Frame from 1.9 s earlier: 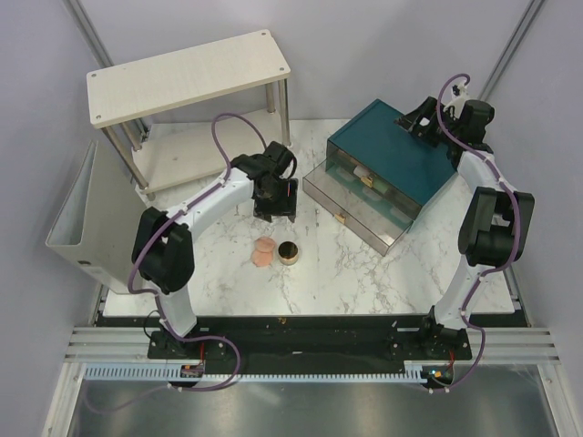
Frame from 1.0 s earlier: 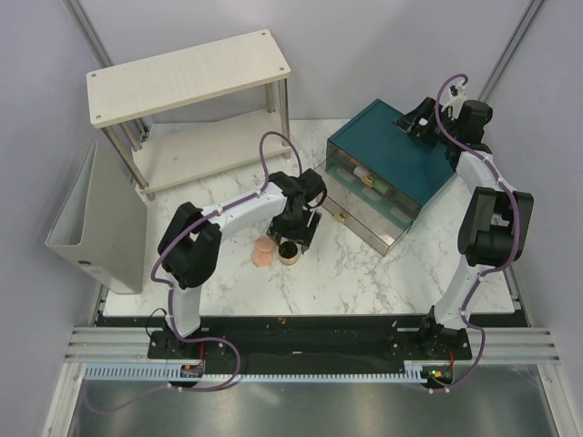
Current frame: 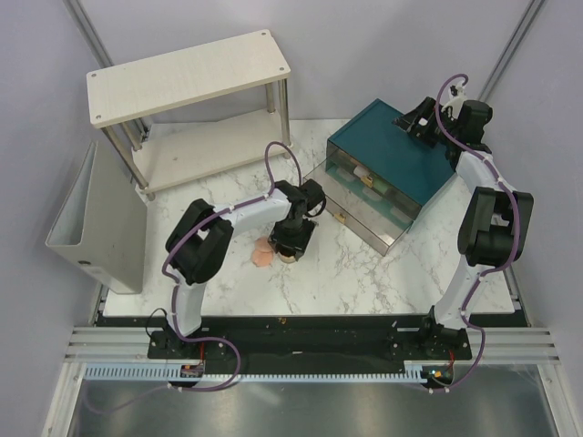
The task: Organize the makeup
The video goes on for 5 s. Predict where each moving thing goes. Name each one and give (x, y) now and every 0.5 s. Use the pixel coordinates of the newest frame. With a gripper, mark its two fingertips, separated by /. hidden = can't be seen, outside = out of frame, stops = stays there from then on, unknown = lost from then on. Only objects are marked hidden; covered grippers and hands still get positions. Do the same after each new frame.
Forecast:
round gold cosmetic jar: (287, 251) (316, 190) (327, 188) (324, 180) (332, 190) stops
pink makeup puff: (265, 244) (265, 244) (265, 244) (265, 244) (265, 244) (265, 244) (266, 244) (268, 245) (273, 240) (305, 210) (352, 217)
robot's left gripper: (279, 252)/(296, 258) (314, 189)/(332, 193) (322, 190)/(339, 194) (320, 180)/(338, 184) (322, 183)/(344, 187) (295, 176)/(318, 179) (259, 237)/(279, 237) (264, 242)/(279, 242) (273, 241)/(273, 241) (316, 188)/(316, 188) (354, 198)/(366, 198)

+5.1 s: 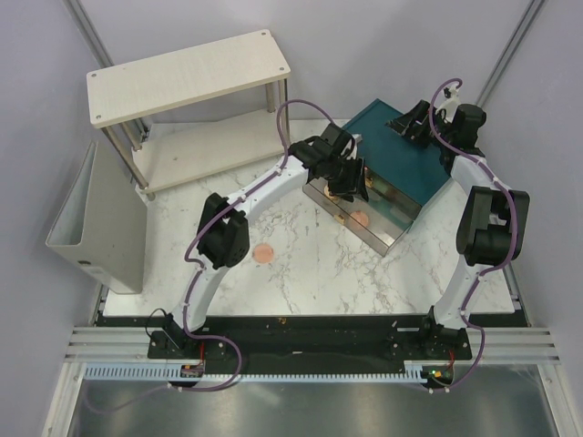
pink makeup puff: (360, 218) (362, 221) (362, 221) (362, 221) (362, 221) (362, 221) (362, 221) (362, 221) (362, 221) (369, 214) (373, 208)
pink makeup puff: (262, 253) (262, 253) (262, 253) (264, 255) (278, 226) (325, 193) (352, 194) (356, 197) (356, 197) (363, 191) (368, 186)
clear drawer with gold handle: (356, 208) (356, 208) (356, 208) (356, 208) (356, 208) (356, 208) (356, 208) (356, 208) (356, 208) (363, 200) (370, 195)
robot's left gripper: (353, 199)/(366, 199) (310, 207)/(324, 207) (264, 254)/(284, 252) (256, 256)/(274, 253) (273, 240)/(273, 240) (338, 184)/(338, 184) (335, 192)/(354, 189) (310, 208)/(336, 206) (316, 216)/(341, 214) (332, 198)/(356, 196) (341, 192)/(364, 187)

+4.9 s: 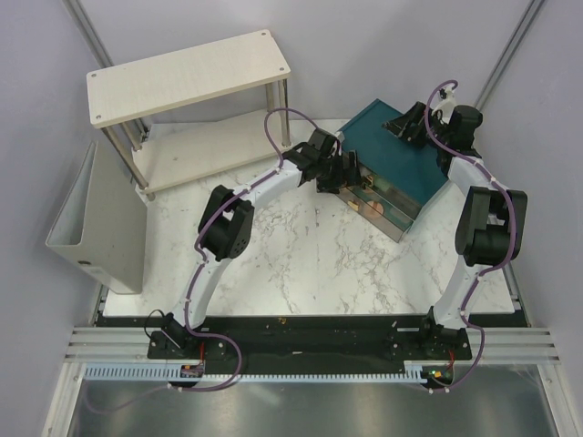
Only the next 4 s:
clear drawer with gold handle: (370, 195) (371, 194) (371, 194) (371, 194) (374, 191) (378, 186) stops
robot's left gripper: (340, 192)/(364, 188) (334, 205)/(356, 200) (332, 206)/(345, 191) (340, 199)/(342, 180) (349, 185)/(349, 167) (352, 184)/(351, 166) (338, 164)/(353, 152) (270, 196)/(298, 192) (254, 213)/(283, 211)
robot's right gripper: (383, 126)/(397, 133) (382, 126)/(397, 133) (382, 127)/(397, 133) (381, 127)/(396, 132) (381, 127)/(396, 132) (381, 127)/(396, 132) (380, 128)/(396, 134) (366, 148)/(393, 150) (377, 176)/(409, 173)

